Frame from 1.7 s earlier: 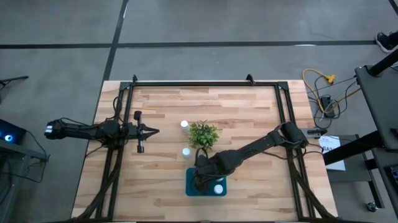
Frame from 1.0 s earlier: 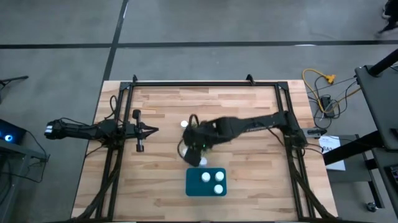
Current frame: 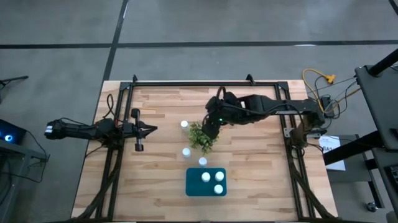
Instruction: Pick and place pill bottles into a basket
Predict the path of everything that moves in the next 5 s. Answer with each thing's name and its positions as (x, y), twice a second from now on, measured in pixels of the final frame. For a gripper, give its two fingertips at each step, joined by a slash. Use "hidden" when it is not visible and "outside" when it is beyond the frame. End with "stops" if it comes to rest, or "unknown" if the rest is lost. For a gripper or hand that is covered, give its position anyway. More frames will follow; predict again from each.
robot's right gripper: (206, 118)/(212, 110) (209, 122)/(212, 114) (221, 130)/(221, 121) (237, 132)/(236, 122) (243, 138)/(242, 127) (250, 136)/(248, 126) (251, 138)/(249, 128) (253, 138)/(252, 128) stops

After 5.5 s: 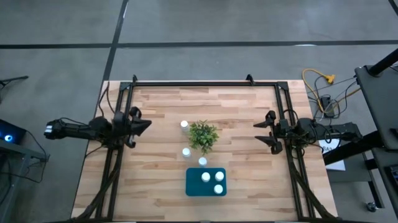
robot's left gripper: (152, 122)/(152, 122) (147, 116)/(147, 116) (153, 118)/(153, 119) (155, 106)/(156, 115) (162, 100)/(165, 111) (171, 103)/(174, 114) (179, 109)/(180, 119) (183, 113)/(183, 123) (186, 115)/(186, 124) (187, 118)/(186, 127) (186, 120)/(186, 129)

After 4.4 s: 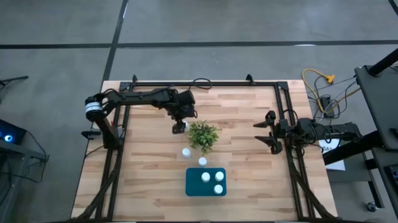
white pill bottle: (185, 126) (185, 126) (185, 126) (185, 126) (185, 126) (185, 123) (187, 116) (191, 131) (194, 146) (195, 155) (197, 158)
robot's left gripper: (187, 117)/(186, 126) (186, 119)/(186, 128) (187, 120)/(187, 129) (188, 121)/(188, 130) (188, 122)/(188, 127) (188, 119)/(188, 124) (187, 109)/(187, 114) (192, 123)/(190, 129) (196, 143)/(194, 149) (197, 150)/(195, 156) (200, 153)/(198, 159)

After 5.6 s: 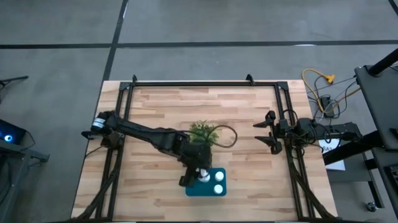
robot's left gripper: (205, 168)/(202, 175) (206, 174)/(204, 181) (208, 181)/(206, 187) (208, 180)/(205, 186) (208, 180)/(204, 185) (210, 184)/(205, 189) (209, 185)/(203, 189) (210, 183)/(205, 187) stops

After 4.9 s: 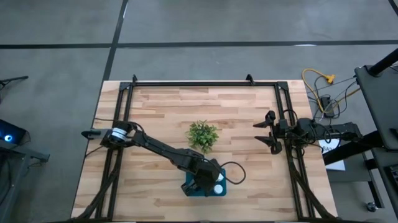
robot's left gripper: (211, 185)/(206, 189) (212, 185)/(207, 189) (212, 185)/(206, 190) (212, 185)/(206, 190) (213, 185)/(207, 191) (214, 184)/(206, 191) (214, 180)/(207, 188) (212, 162)/(206, 171) (204, 148)/(199, 157) (197, 148)/(193, 157) (199, 149)/(196, 159)

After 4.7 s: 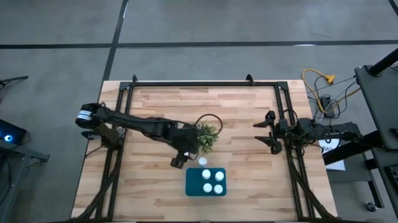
robot's left gripper: (197, 147)/(193, 157) (204, 150)/(200, 160) (203, 155)/(200, 164) (205, 157)/(202, 166) (206, 157)/(203, 166) (207, 156)/(204, 165) (207, 157)/(205, 164) (207, 158)/(205, 164) (207, 158)/(204, 165) (208, 157)/(205, 165) (206, 155)/(201, 164)

